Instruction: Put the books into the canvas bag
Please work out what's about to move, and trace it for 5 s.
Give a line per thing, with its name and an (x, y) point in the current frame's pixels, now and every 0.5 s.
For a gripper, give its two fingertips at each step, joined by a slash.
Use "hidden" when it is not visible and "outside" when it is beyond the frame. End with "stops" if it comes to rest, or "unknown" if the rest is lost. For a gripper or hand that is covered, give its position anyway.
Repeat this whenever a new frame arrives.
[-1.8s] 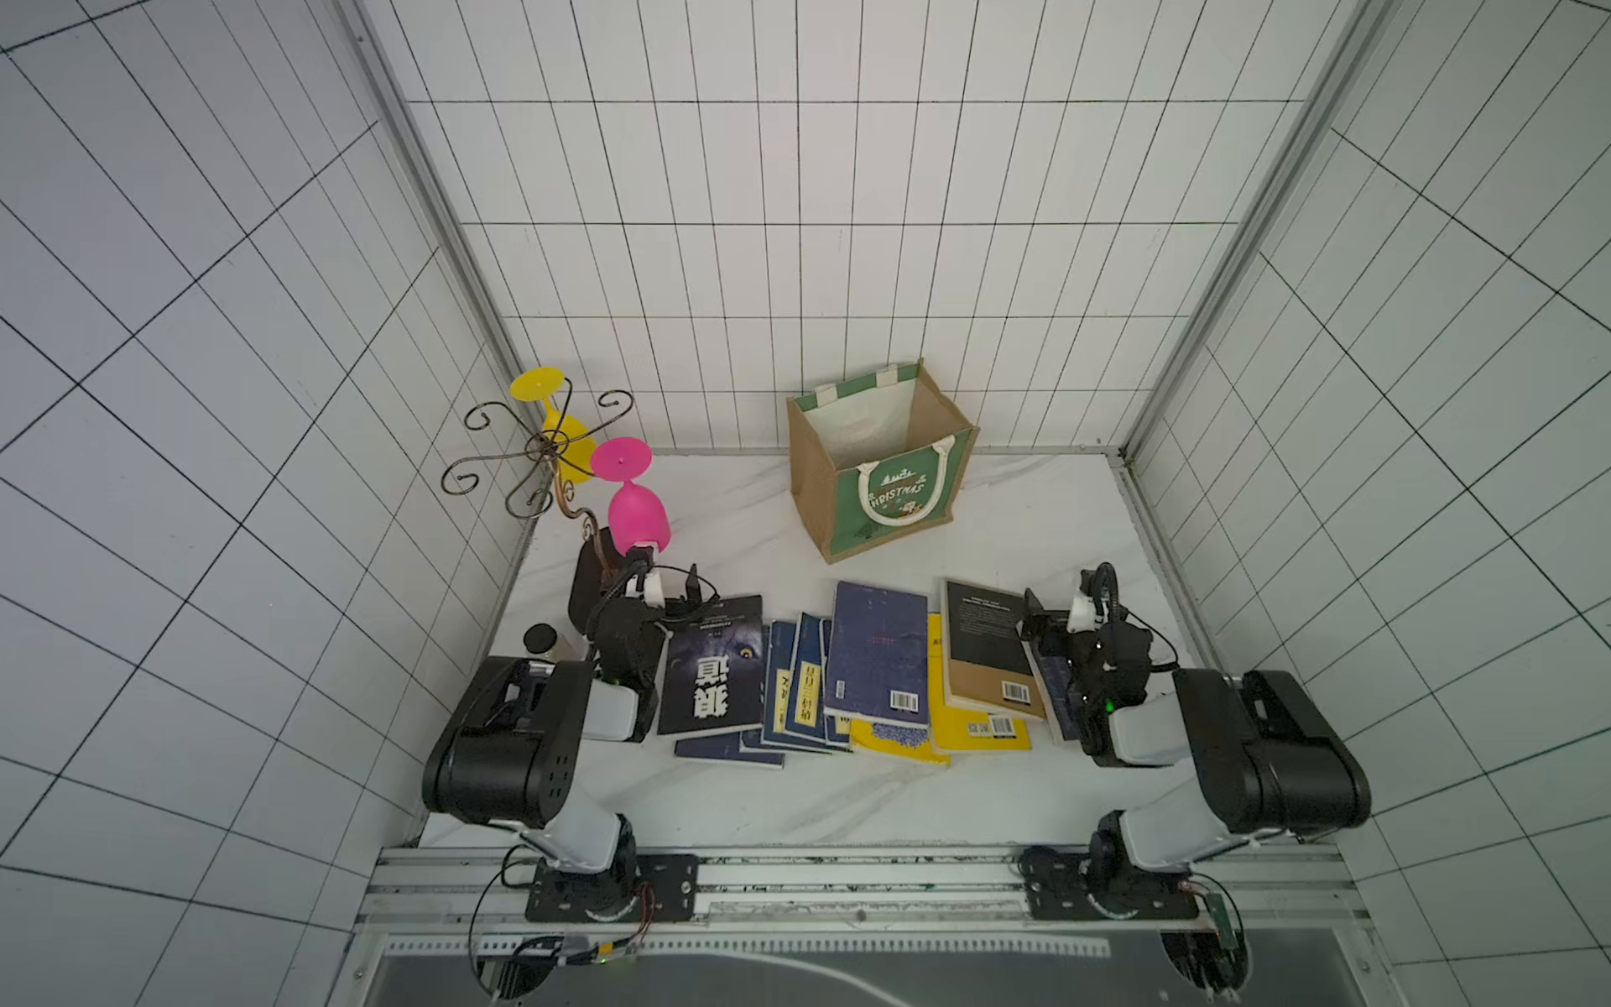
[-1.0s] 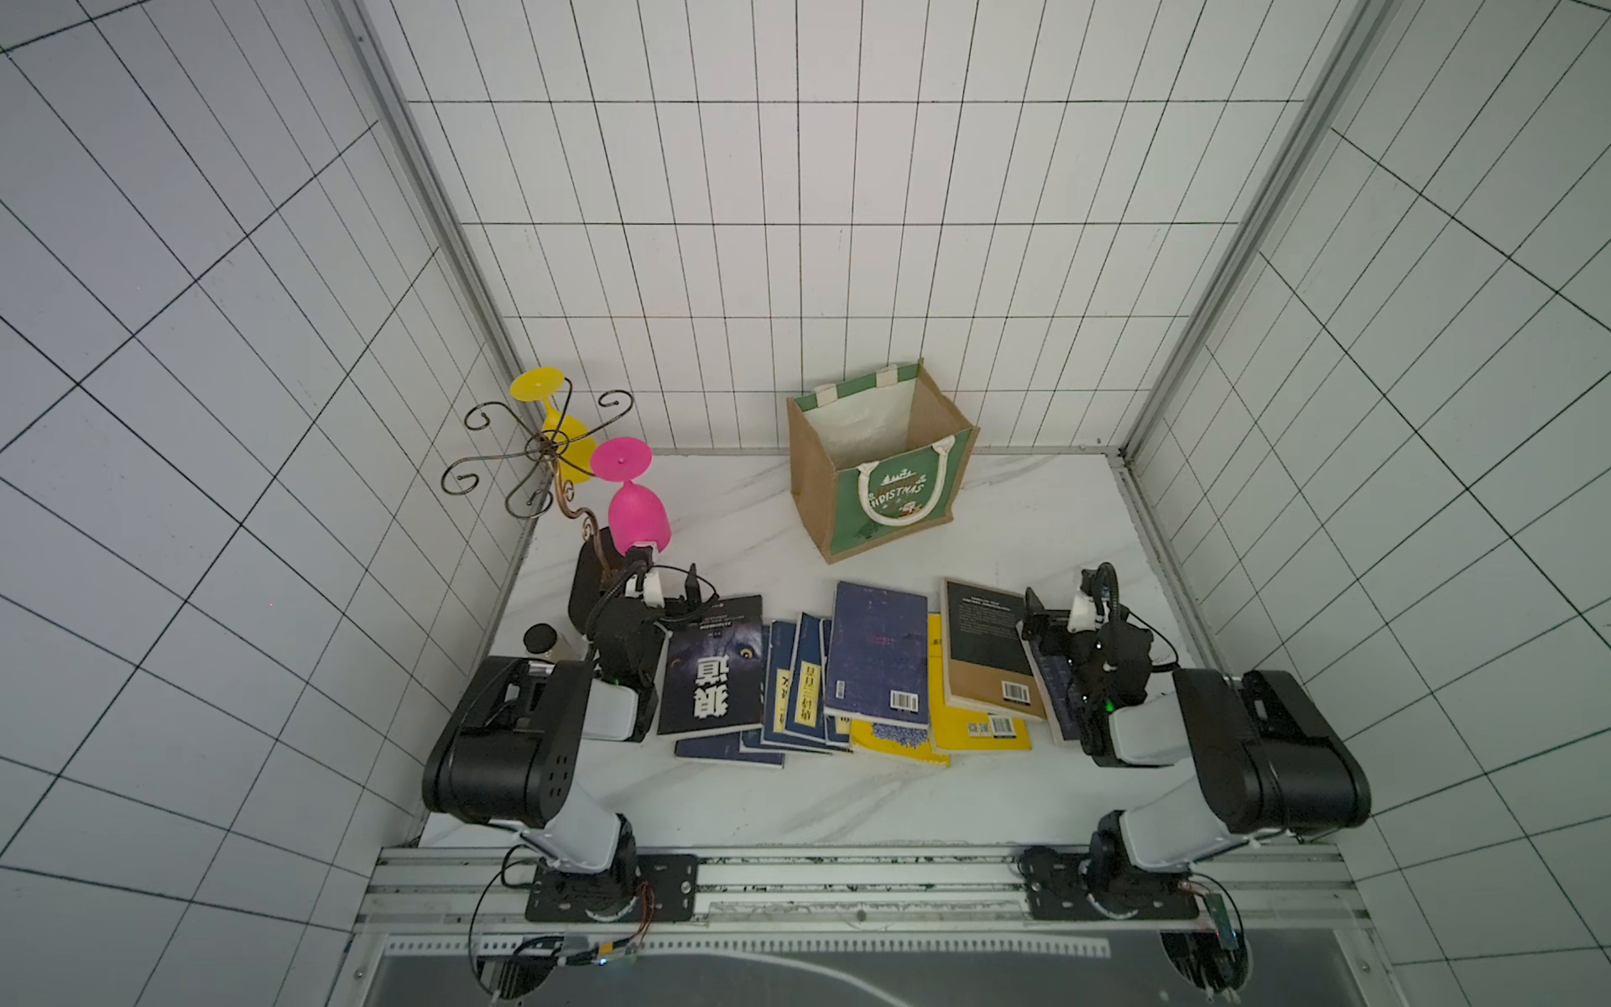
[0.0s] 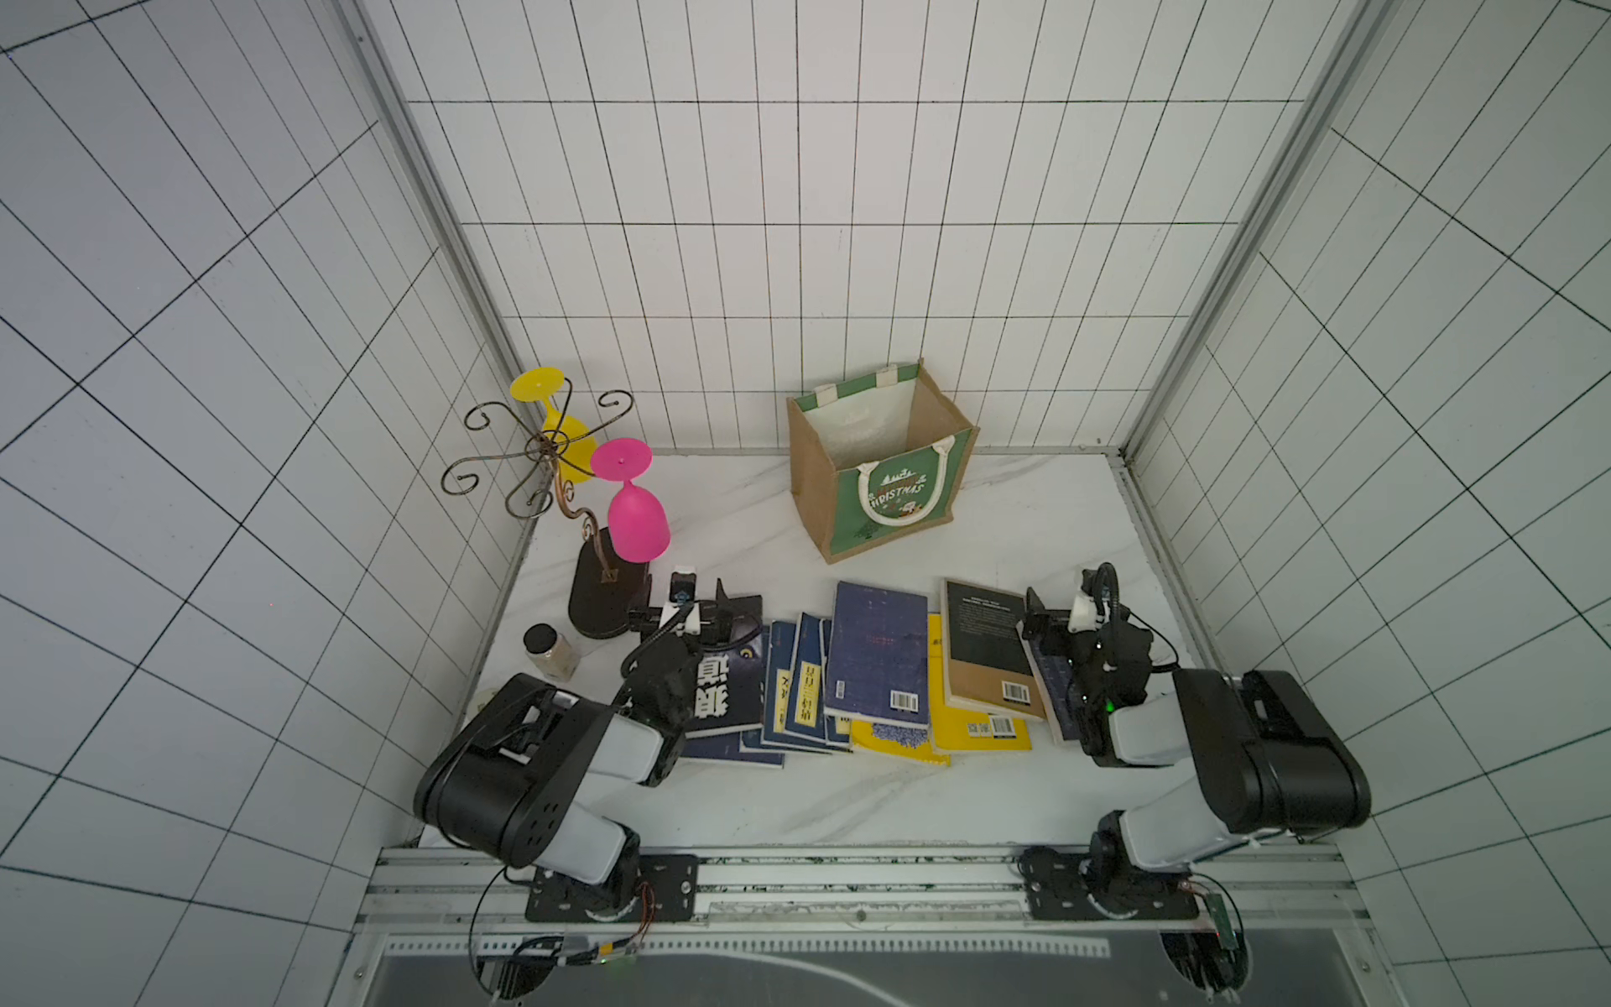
blue book with barcode: (878, 655) (878, 655) (878, 655) (878, 655) (878, 655) (878, 655) (868, 664) (856, 669) (839, 668) (850, 676) (864, 713)
robot's left gripper: (651, 579)/(714, 583) (694, 567)/(767, 568) (703, 623)/(773, 633) (731, 642)/(797, 654) (753, 646)/(815, 658) (798, 648)/(853, 661) (817, 668)/(860, 677) (821, 669)/(839, 670) (812, 658)/(818, 660) (831, 663)/(836, 667) (855, 704)/(858, 710)
robot's right gripper: (1031, 590)/(1092, 592) (1031, 591)/(1092, 592) (1032, 587)/(1093, 588) (1046, 543)/(1106, 558) (929, 607)/(978, 606) (886, 641)/(923, 637) (869, 647)/(901, 641) (859, 664)/(885, 655) (863, 674)/(879, 662) (907, 638)/(928, 609) (919, 634)/(941, 603)

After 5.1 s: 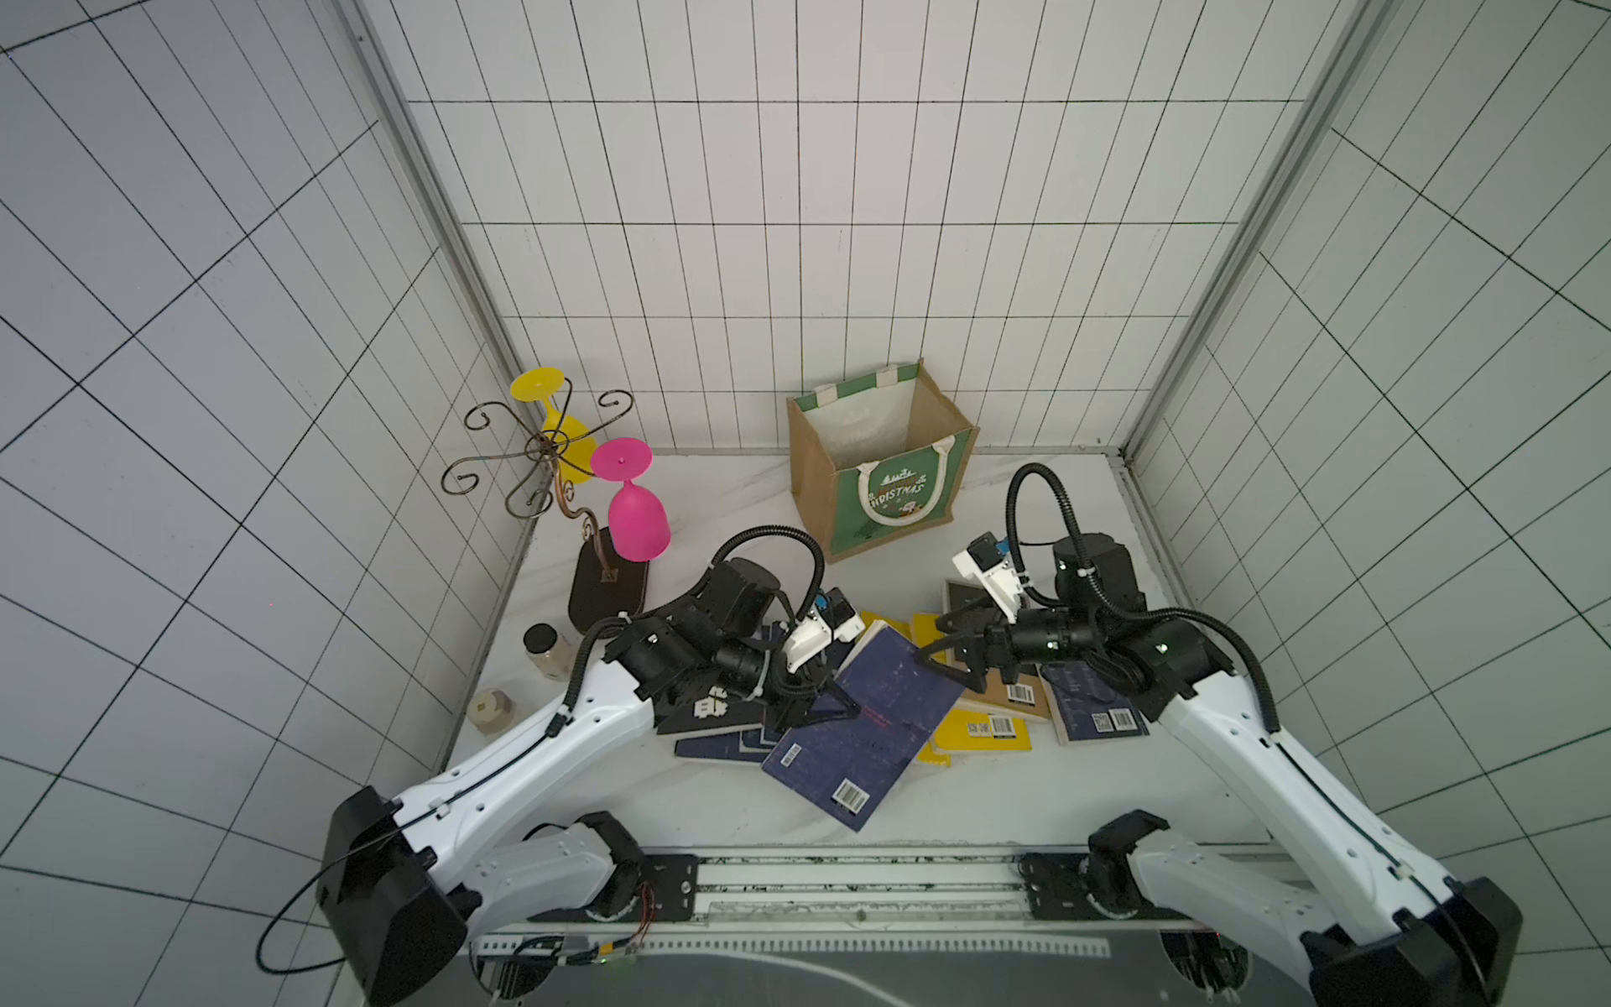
blue book with barcode: (866, 725) (871, 686) (877, 643) (899, 552) (921, 460) (933, 399) (922, 422) (910, 445) (904, 473) stops
robot's left gripper: (854, 705)/(857, 712) (845, 688)/(848, 694) (819, 612)/(852, 647) (794, 496)/(846, 501) (803, 463)/(854, 453) (793, 489)/(842, 480) (758, 509)/(808, 500) (763, 522)/(816, 520) (757, 528)/(810, 529) stops
robot's right gripper: (914, 657)/(933, 627) (915, 665)/(916, 663) (931, 600)/(934, 597) (1010, 440)/(1015, 439) (1027, 347)/(1031, 348) (942, 392)/(946, 391) (926, 411)/(931, 410) (946, 439)/(952, 438) (918, 450)/(925, 449) stops

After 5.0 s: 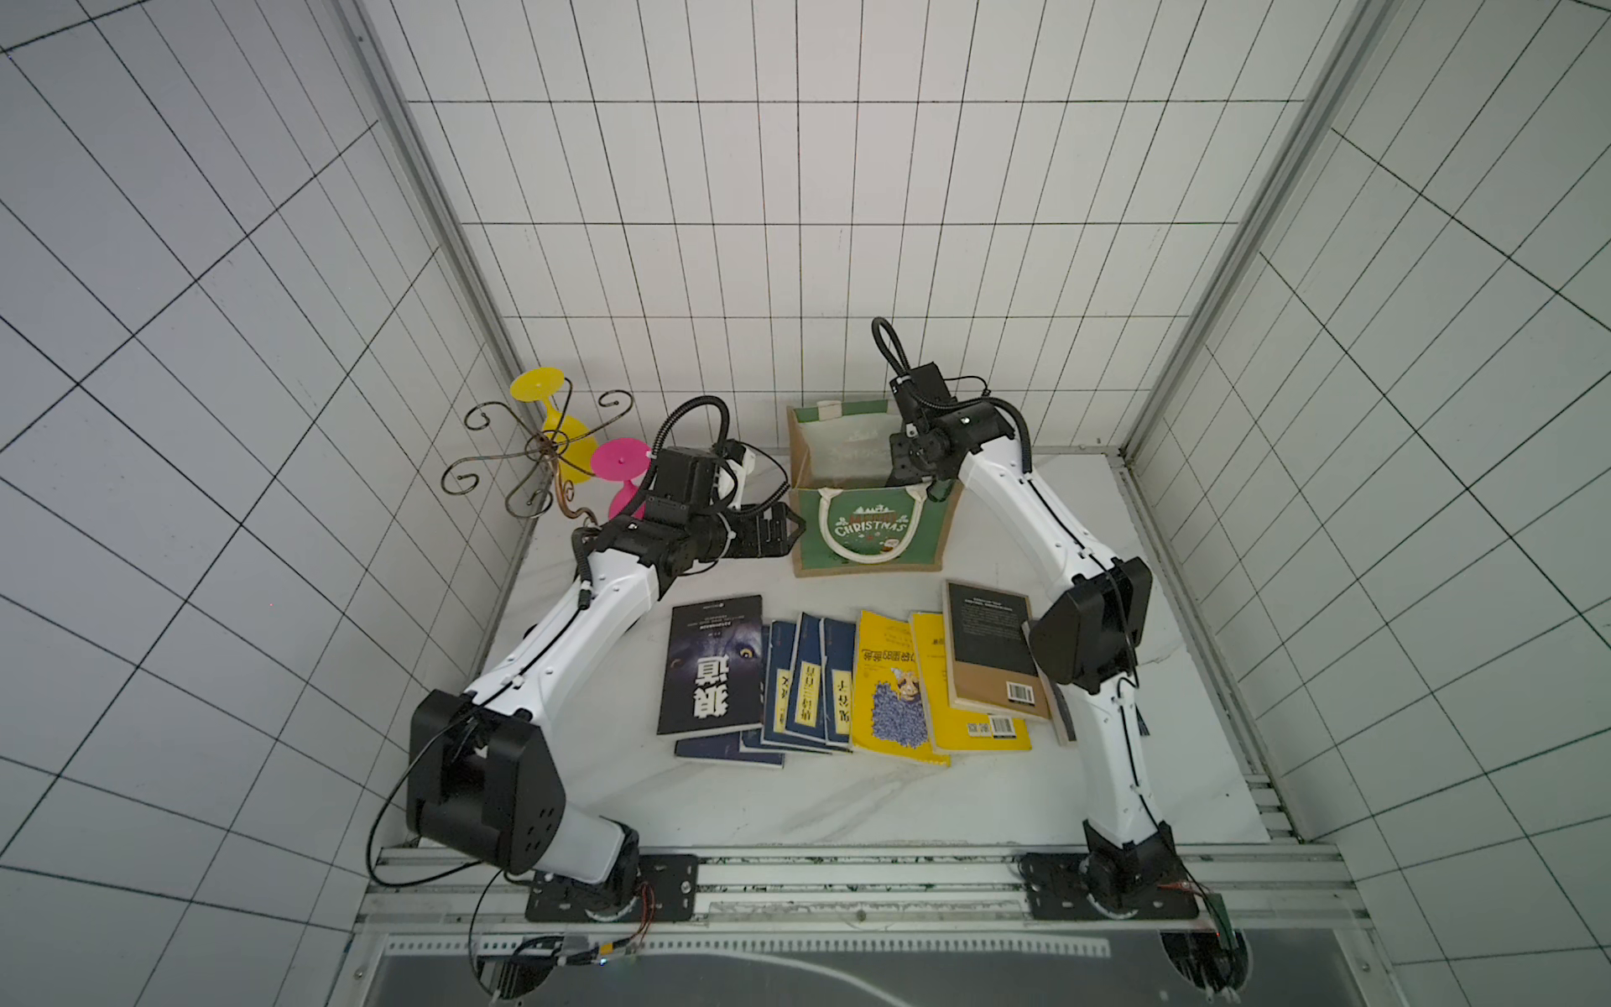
black and tan book: (994, 650) (994, 650) (994, 650) (994, 650) (994, 650) (994, 650) (994, 650) (994, 650) (992, 648) (989, 647) (956, 642)
robot's left gripper: (751, 529)/(803, 527) (750, 533)/(802, 531) (746, 553)/(799, 553) (834, 654)/(884, 682) (898, 698)/(946, 727) (947, 688)/(997, 707) (947, 697)/(997, 710) (958, 701)/(994, 707) (967, 690)/(996, 694) (967, 680)/(978, 681) (931, 671)/(933, 671)
robot's right gripper: (912, 457)/(936, 454) (903, 444)/(938, 436) (909, 389)/(976, 376) (969, 512)/(1035, 512) (1009, 620)/(1070, 641) (1029, 633)/(1079, 671) (1013, 618)/(1055, 654) (1008, 614)/(1049, 648) (1005, 615)/(1045, 648) (1004, 615)/(1044, 648) (991, 624)/(1029, 652)

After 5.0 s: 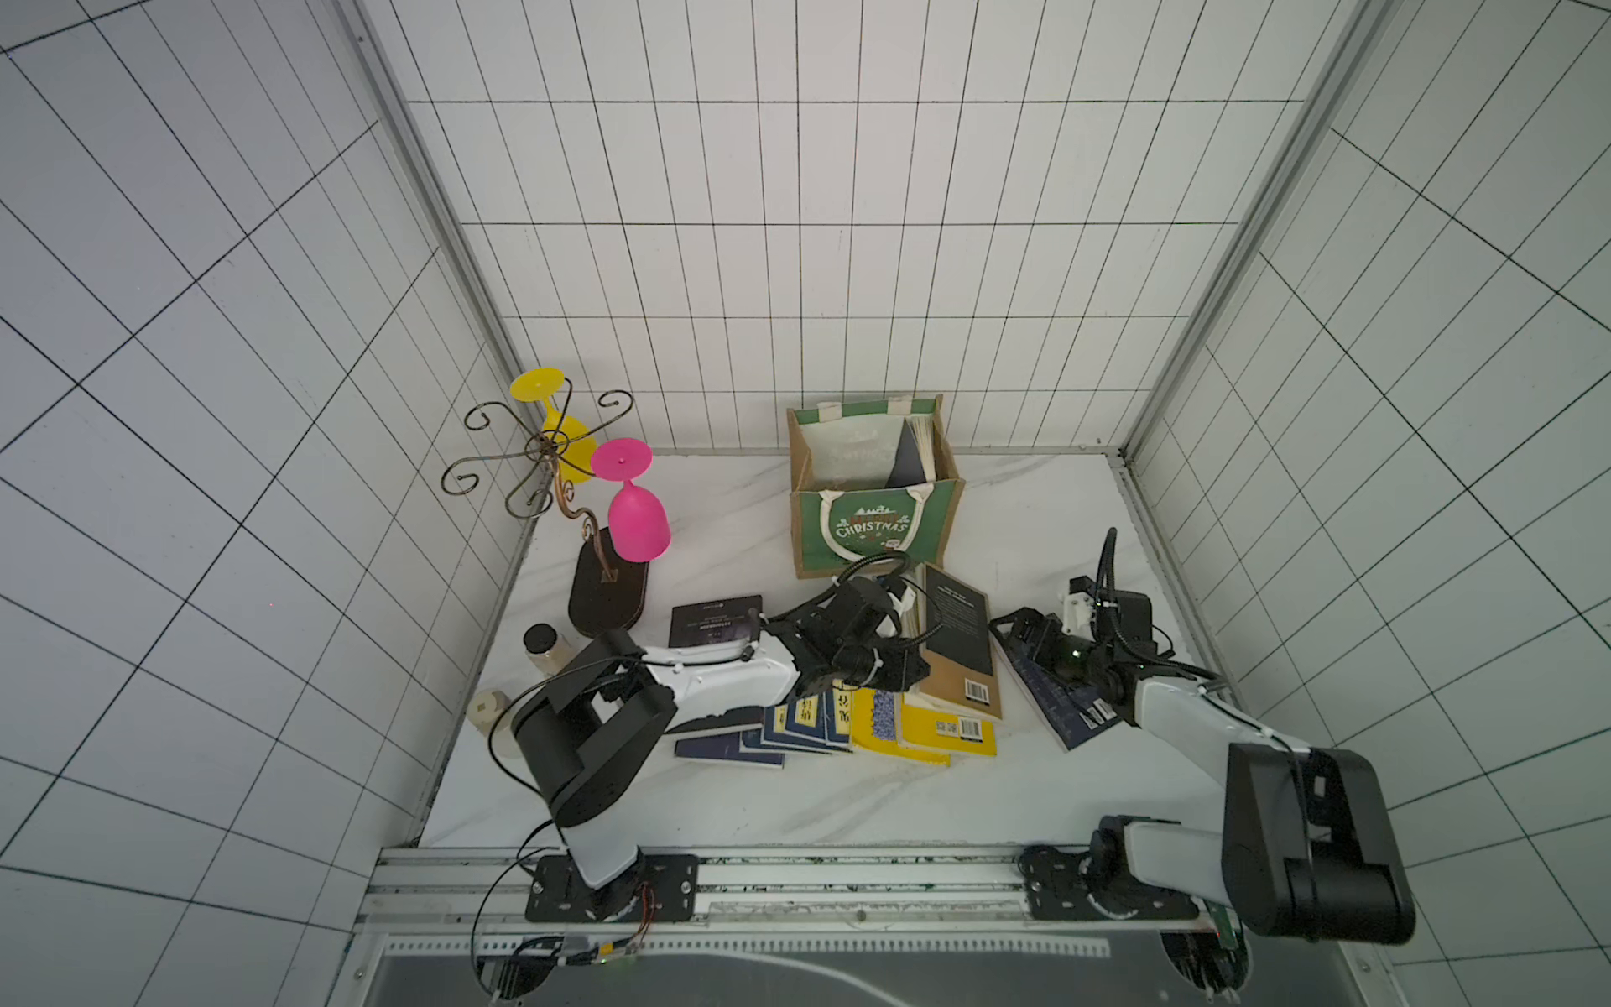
black and tan book: (954, 642) (921, 639) (921, 650) (916, 648) (913, 640) (925, 625) (939, 619) (934, 622) (921, 632) (911, 664) (908, 682)
robot's left gripper: (924, 669)/(926, 670) (884, 674)/(886, 674) (880, 687)/(882, 687) (877, 693)/(879, 694) (866, 698)/(872, 700) (850, 670)/(879, 692) (868, 646)/(882, 682) (900, 667)/(902, 681) (884, 679)/(886, 685) (861, 704)/(864, 711) (855, 713)/(858, 720)
robot's right gripper: (989, 625)/(1027, 651) (958, 627)/(986, 643) (935, 621)/(959, 631) (935, 605)/(945, 607) (932, 609)/(933, 609) (957, 588)/(957, 586) (979, 587)/(976, 582) (980, 589)/(976, 585) (965, 608)/(961, 601) (958, 645)/(950, 631) (948, 667)/(948, 658)

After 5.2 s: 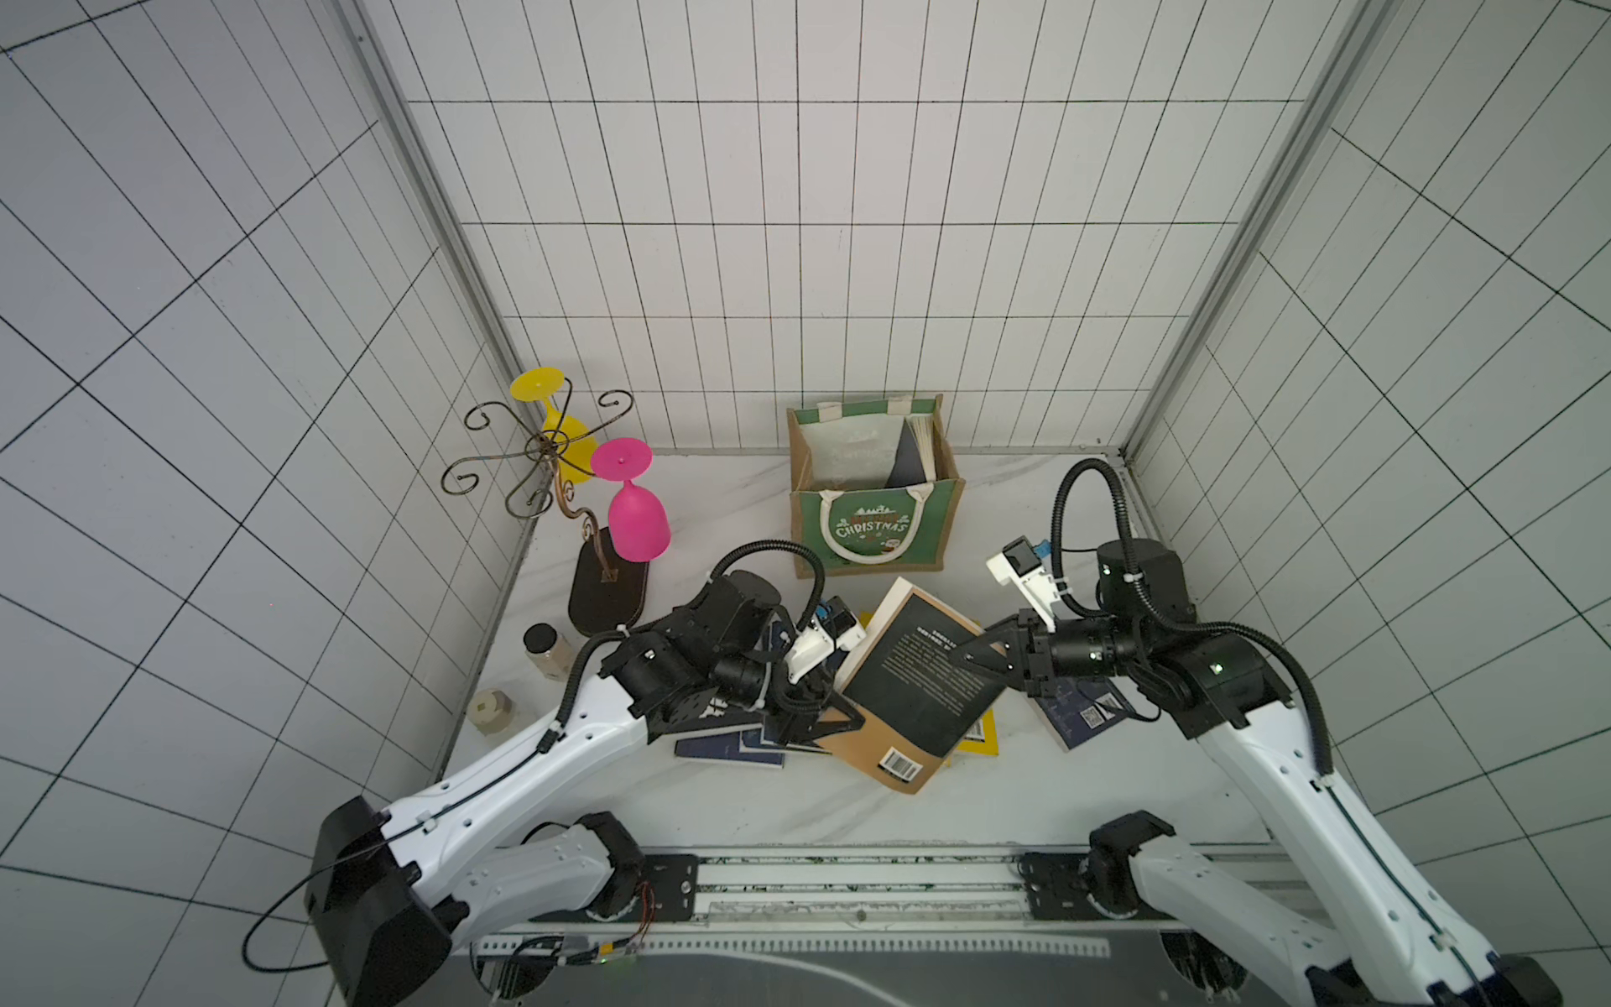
black and tan book: (909, 685) (911, 567) (913, 448) (917, 393) (913, 431) (897, 465) (890, 478) (868, 483) (843, 493) stops
robot's left gripper: (851, 704)/(860, 723) (795, 637)/(839, 683) (775, 626)/(825, 669) (775, 625)/(825, 668) (777, 626)/(826, 669) (777, 626)/(826, 668) (777, 623)/(826, 665) (777, 623)/(826, 665) (779, 624)/(828, 667) (784, 628)/(834, 664) (762, 555)/(819, 565)
robot's right gripper: (949, 657)/(950, 653) (937, 521)/(942, 519) (946, 342)/(954, 342) (947, 368)/(955, 369) (941, 400)/(949, 401) (904, 452)/(912, 453) (894, 446)/(917, 449) (881, 413)/(917, 416) (848, 416)/(904, 414) (866, 462)/(922, 454) (856, 477)/(909, 462)

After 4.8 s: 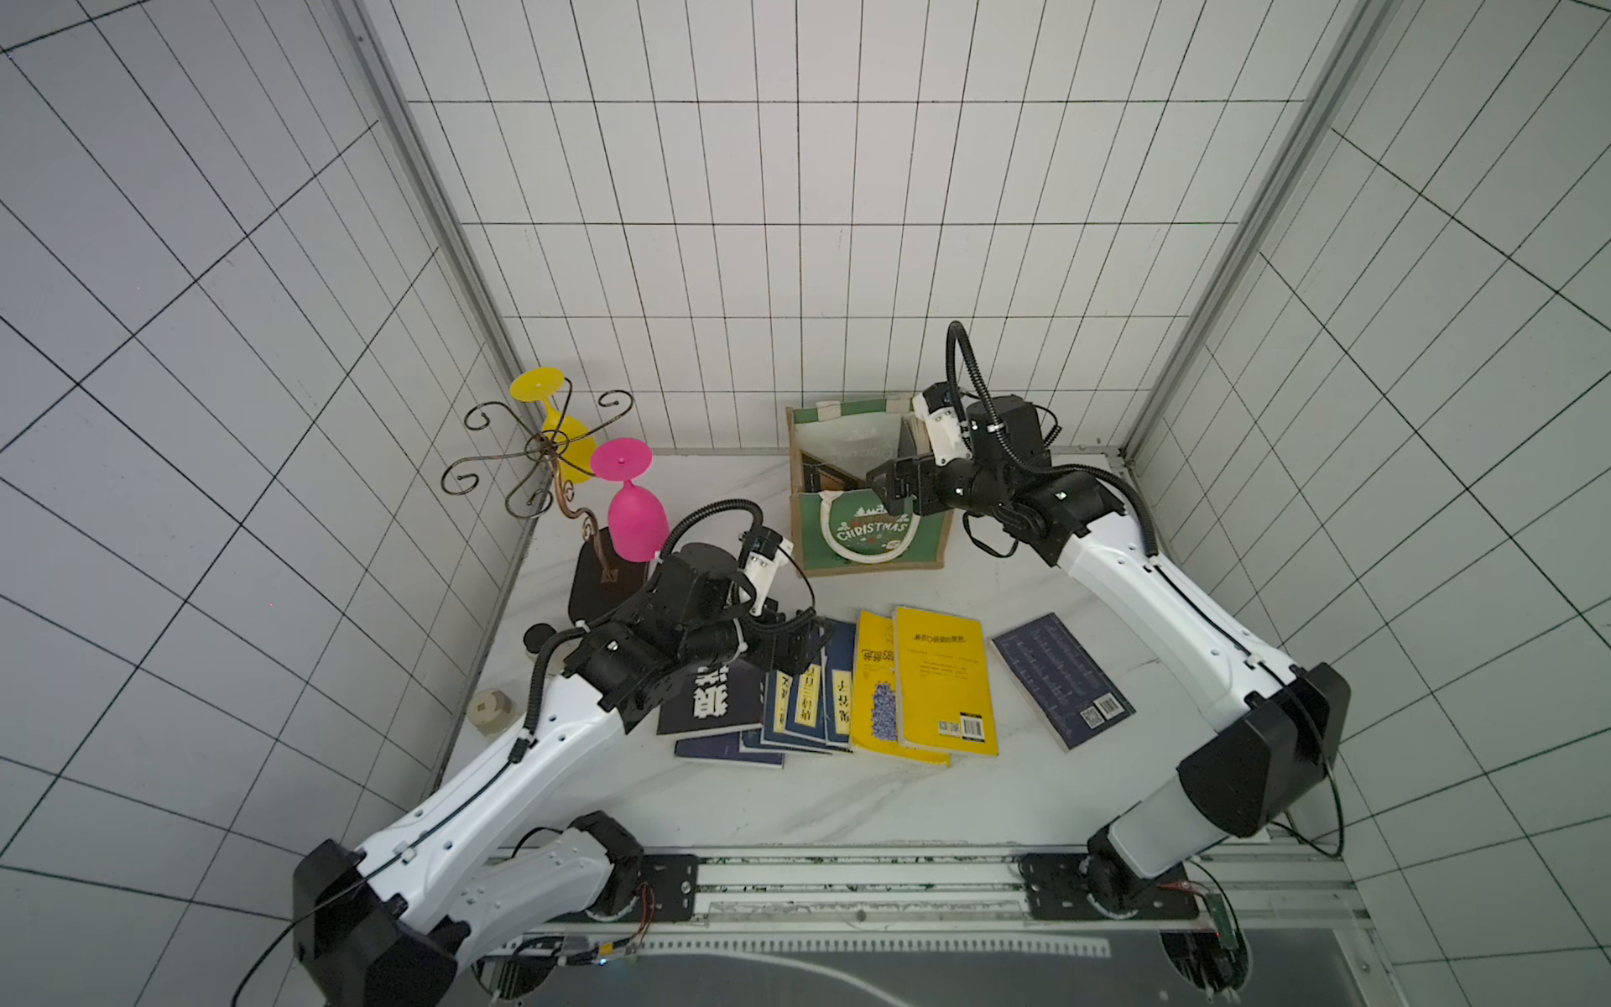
green and tan canvas bag: (873, 488) (873, 488) (873, 488) (871, 491) (857, 510) stops
blue book with barcode: (909, 476) hidden hidden hidden hidden hidden hidden hidden hidden (894, 516) (894, 516)
black and tan book: (843, 493) (843, 493) (843, 493) (843, 493) (834, 519) (831, 534) (836, 533) (848, 530) (866, 524) (880, 521) (881, 521)
robot's left gripper: (778, 606)/(832, 629) (766, 503)/(812, 504) (794, 473)/(819, 471) (797, 478)/(798, 478) (783, 528)/(784, 528) (788, 537)/(789, 537) (784, 533)/(785, 533) (782, 530)/(783, 530) (782, 530)/(784, 530) stops
robot's right gripper: (868, 478)/(922, 466) (822, 455)/(869, 441) (826, 456)/(869, 446) (825, 457)/(868, 447) (827, 510)/(873, 499) (803, 533)/(849, 520) (779, 533)/(827, 516) (812, 518)/(849, 505) (862, 478)/(864, 478) (879, 465)/(881, 465) (889, 458)/(891, 458)

